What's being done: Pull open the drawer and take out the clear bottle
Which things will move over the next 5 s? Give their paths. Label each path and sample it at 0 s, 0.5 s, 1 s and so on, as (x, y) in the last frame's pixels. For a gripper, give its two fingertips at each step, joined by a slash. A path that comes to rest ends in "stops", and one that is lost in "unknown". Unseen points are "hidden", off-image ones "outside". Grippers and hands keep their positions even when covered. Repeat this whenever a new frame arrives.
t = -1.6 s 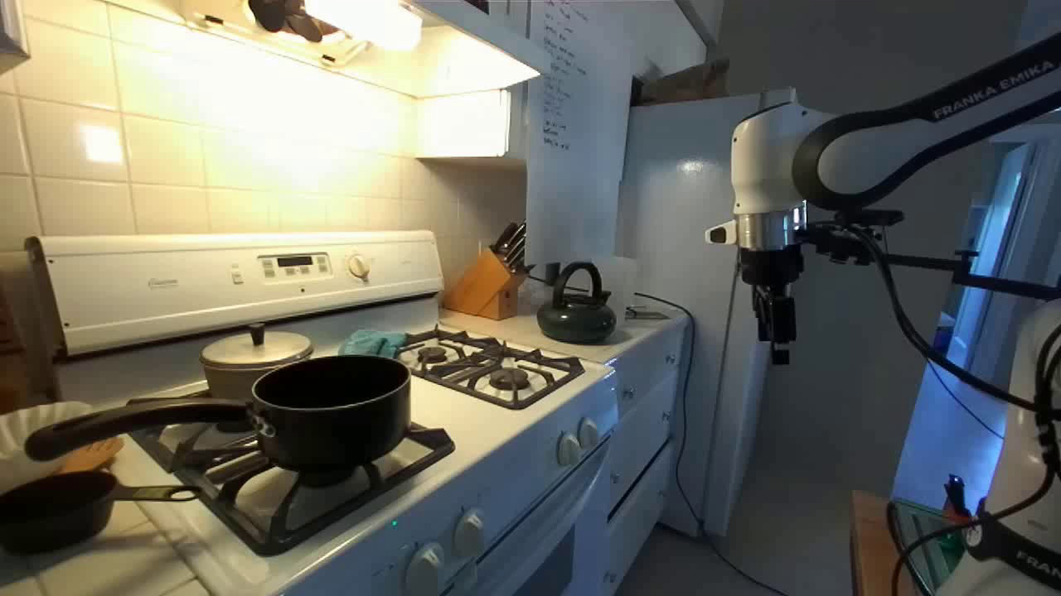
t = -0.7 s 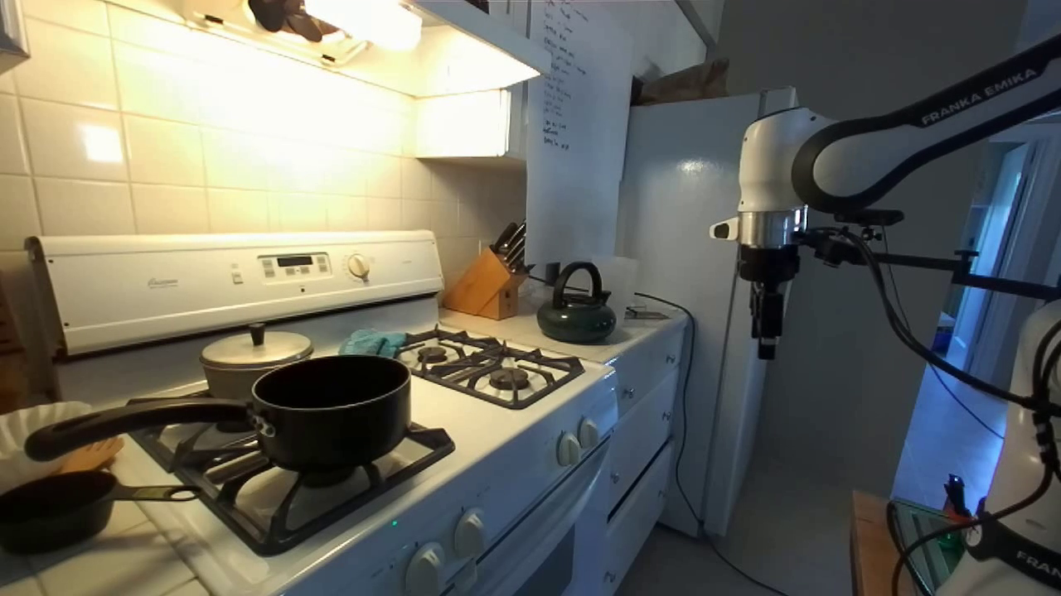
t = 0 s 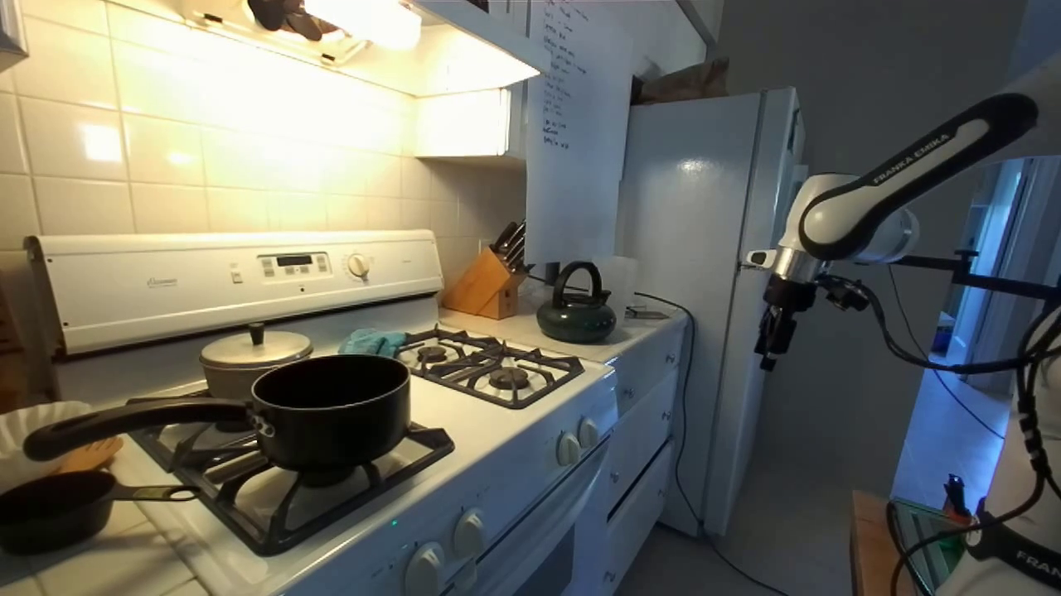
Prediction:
gripper: (760, 353)/(765, 368) (763, 371)/(757, 381) (760, 372)/(751, 382) (750, 363)/(734, 374) (718, 366)/(697, 376) (689, 353)/(680, 368) (688, 355)/(678, 370) (684, 372)/(676, 391) (692, 394)/(685, 411) (698, 406)/(698, 426) (700, 411)/(697, 431)

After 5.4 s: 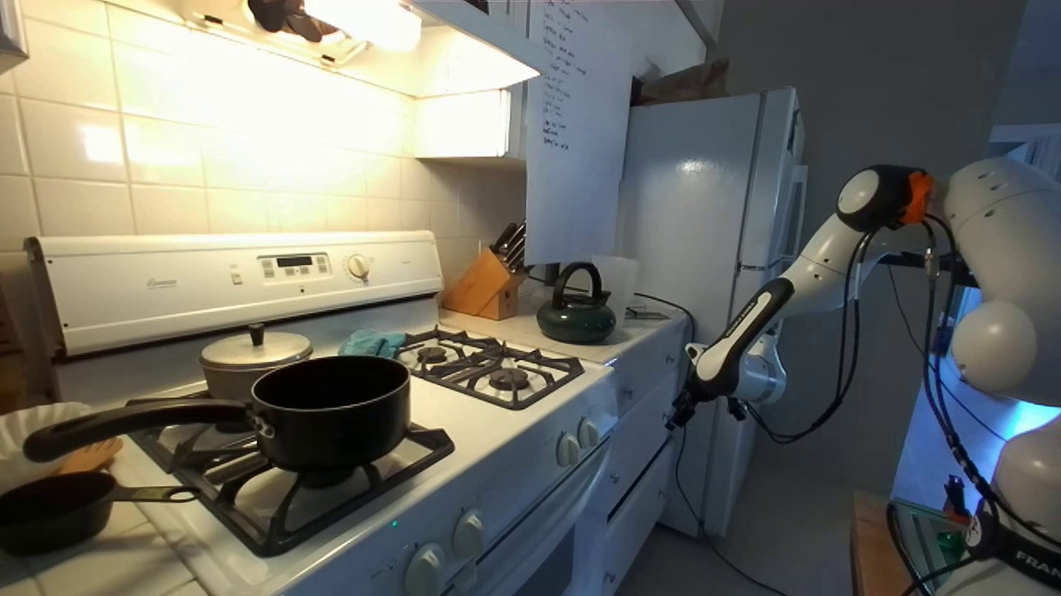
white drawer: (648, 371) (648, 371) (648, 371) (648, 371) (648, 371) (648, 371) (648, 371) (648, 371) (649, 372) (652, 376) (660, 392)
gripper: (676, 407)/(670, 427) (661, 399)/(651, 419) (648, 388)/(633, 406) (639, 385)/(624, 402) (651, 386)/(637, 404) (645, 379)/(632, 398) (636, 382)/(626, 399) (631, 392)/(625, 400) (631, 393)/(626, 400) (640, 396)/(635, 403) (675, 406)/(669, 413)

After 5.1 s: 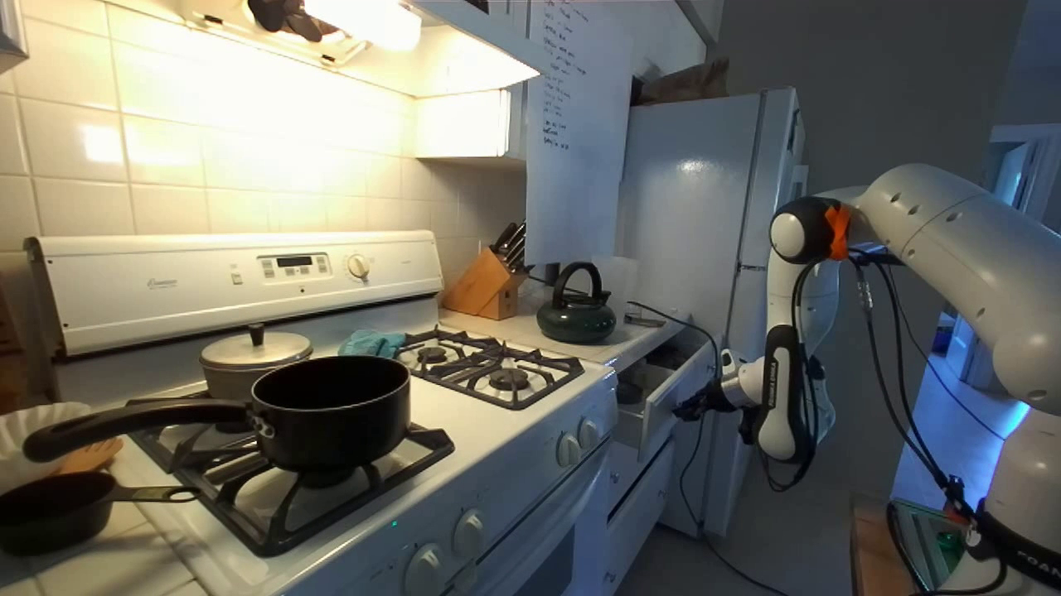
white drawer: (661, 394) (677, 403) stops
black power cord: (701, 422) (742, 418) stops
gripper: (681, 407)/(675, 414) (723, 426)/(715, 433) (741, 468)/(731, 481) (787, 463)/(781, 492) (799, 398)/(802, 430) (748, 334)/(761, 365) (719, 316)/(742, 345) (722, 311)/(746, 339) (728, 301)/(743, 330) (727, 309)/(731, 335) (727, 331)/(719, 349)

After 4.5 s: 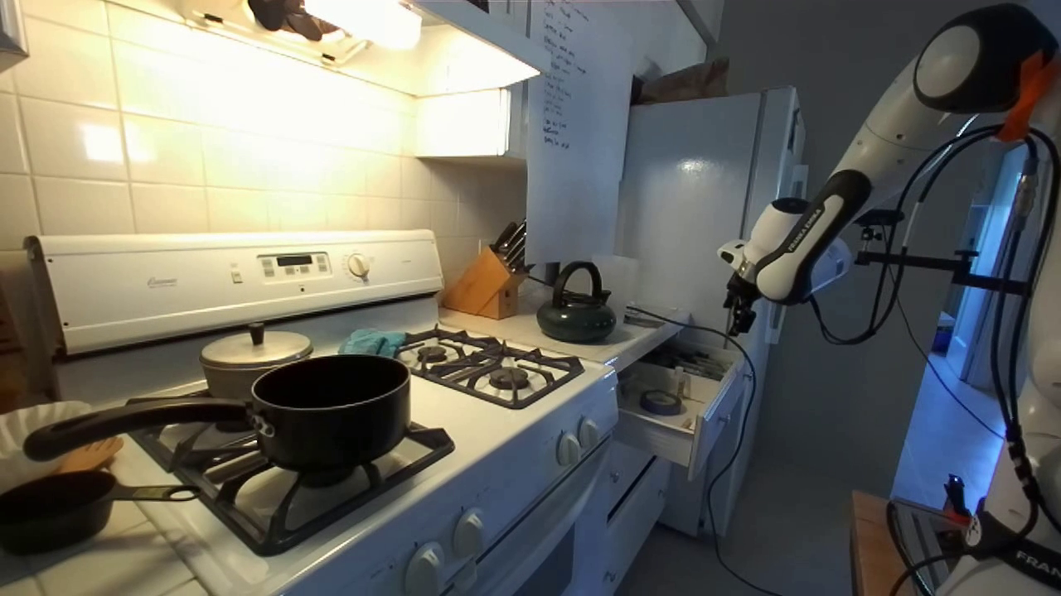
small clear bottle: (678, 382) (678, 382) (678, 382) (678, 382) (678, 382) (678, 382) (678, 382) (680, 373) (678, 357) (675, 311) (663, 284)
gripper: (727, 308)/(732, 334) (728, 330)/(721, 348) (711, 342)/(693, 351) (692, 359)/(671, 364) (694, 364)/(675, 371) (684, 371)/(672, 377) (679, 372)/(673, 374) (681, 364)/(675, 367) (683, 344)/(678, 348) (684, 295)/(678, 298) (675, 267)/(670, 269)

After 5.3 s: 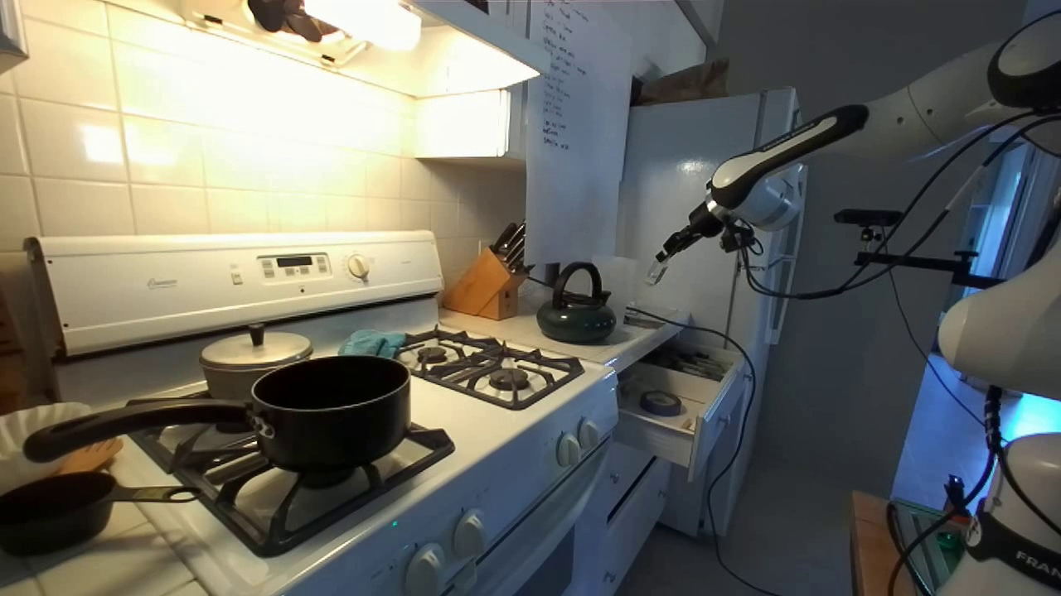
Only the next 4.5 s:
small clear bottle: (655, 273) (654, 273) (618, 275) (604, 290) (589, 306) (584, 319) (586, 327) (585, 330) stops
gripper: (664, 259)/(660, 260) (665, 260)/(660, 261) (625, 260)/(622, 262) (590, 272)/(589, 274) (591, 291)/(590, 294) (579, 303)/(578, 306) (587, 313)/(586, 315) (584, 321)/(582, 324) (588, 303)/(581, 310) (572, 240)/(572, 250)

